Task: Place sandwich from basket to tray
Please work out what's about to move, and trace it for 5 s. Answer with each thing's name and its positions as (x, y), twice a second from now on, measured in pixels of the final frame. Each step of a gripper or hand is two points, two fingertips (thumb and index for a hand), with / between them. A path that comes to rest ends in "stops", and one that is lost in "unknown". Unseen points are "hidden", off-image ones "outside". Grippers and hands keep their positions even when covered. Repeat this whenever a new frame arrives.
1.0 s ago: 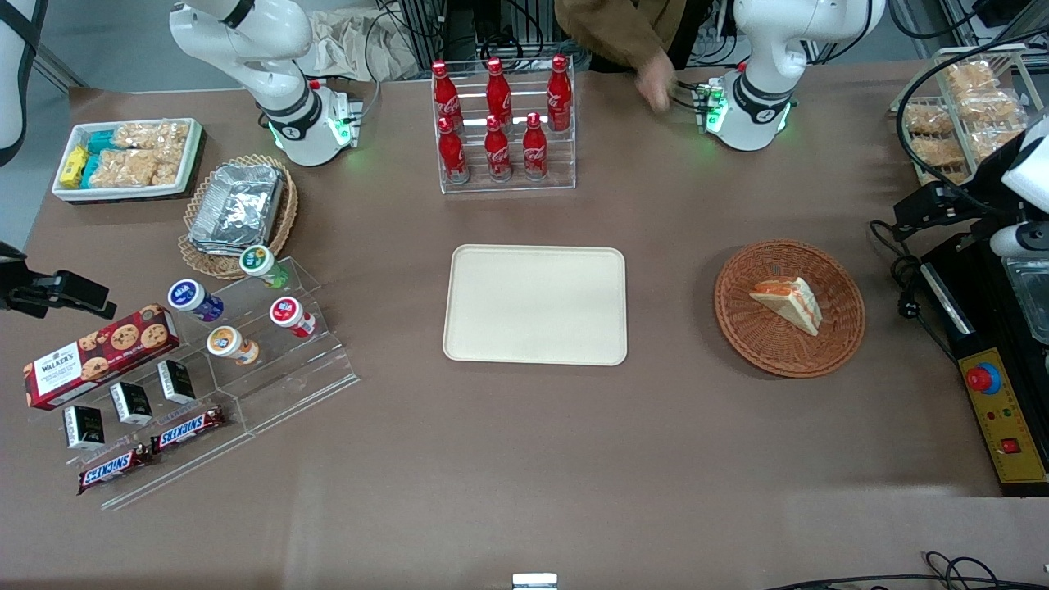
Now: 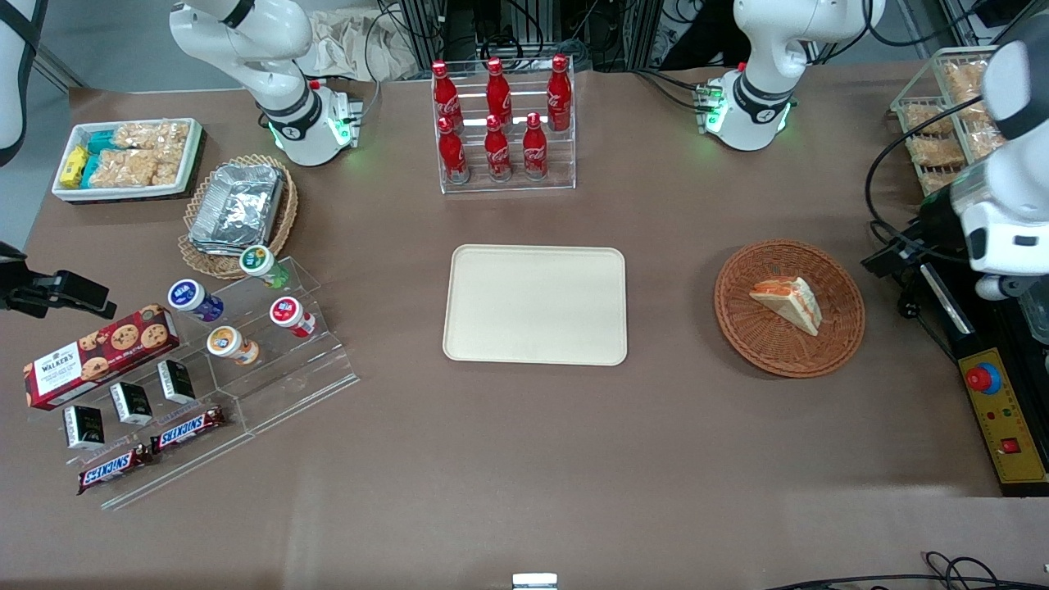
wrapped triangular sandwich: (792, 303) (792, 303) (792, 303) (792, 303) (792, 303) (785, 300) (743, 285) (700, 273) (665, 286) (630, 299) (595, 311)
gripper: (869, 267)/(911, 231) (824, 288)/(848, 251) (798, 304)/(815, 270) (783, 312)/(798, 283) (786, 309)/(792, 296) (798, 292)/(804, 284) (803, 257)/(813, 250) (683, 246)/(696, 244) (607, 270)/(618, 270) (589, 292)/(599, 293) (581, 295)/(605, 297)

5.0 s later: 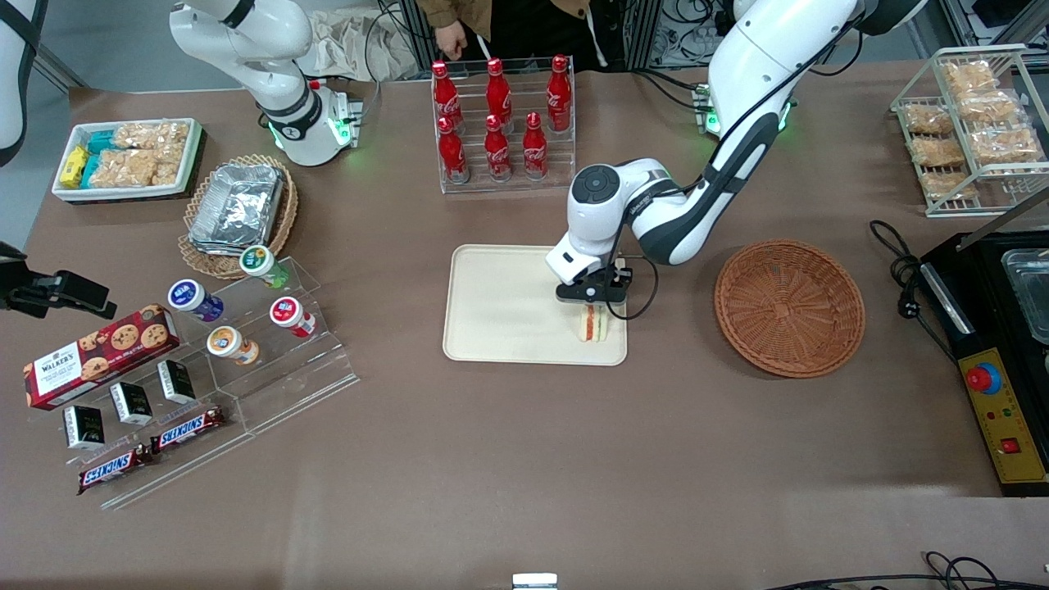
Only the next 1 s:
human hand: (464, 46)/(456, 59) (506, 35)/(498, 44) (549, 23)/(541, 28)
gripper: (581, 295)/(605, 297) (575, 300)/(618, 301) (605, 275)/(658, 263)

